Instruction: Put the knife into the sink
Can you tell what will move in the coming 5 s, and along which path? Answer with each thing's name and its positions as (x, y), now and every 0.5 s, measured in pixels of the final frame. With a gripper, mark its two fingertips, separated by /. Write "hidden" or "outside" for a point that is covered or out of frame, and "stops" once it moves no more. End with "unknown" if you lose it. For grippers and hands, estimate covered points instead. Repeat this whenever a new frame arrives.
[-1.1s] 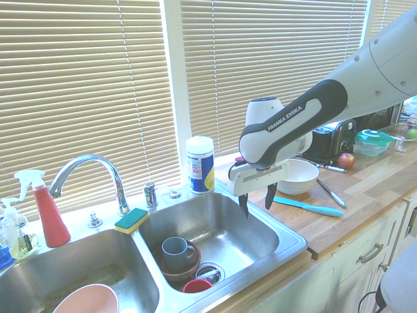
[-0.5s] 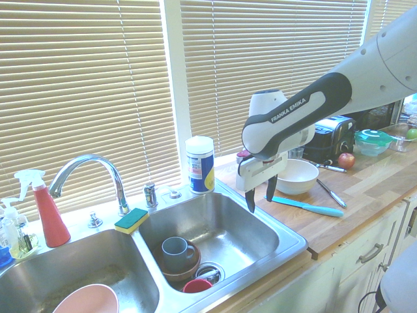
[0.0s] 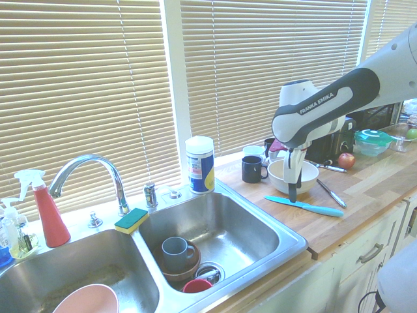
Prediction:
light blue knife: (305, 206) (305, 206) (305, 206) (305, 207) (304, 207) (304, 207) (303, 206) (301, 191) (300, 178) (277, 171) (245, 181)
robot gripper: (293, 202)/(298, 188) (303, 211)/(310, 196) (312, 218)/(319, 204) (310, 216)/(315, 205) (308, 214)/(312, 207) (307, 212)/(310, 207) (306, 211)/(310, 206) (302, 195)/(306, 190) (295, 185)/(299, 179) (274, 177)/(279, 172) (241, 187)/(248, 182)

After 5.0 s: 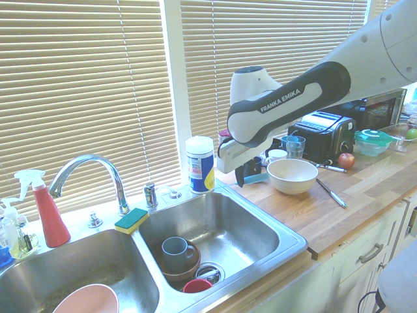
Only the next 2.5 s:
light blue knife: (245, 181) (227, 211) (217, 240) (221, 249) (226, 256) (231, 262)
robot gripper: (241, 187)/(248, 182) (225, 217)/(232, 211) (215, 246)/(222, 240) (219, 254)/(226, 249) (223, 261)/(230, 256) (227, 266)/(234, 262)

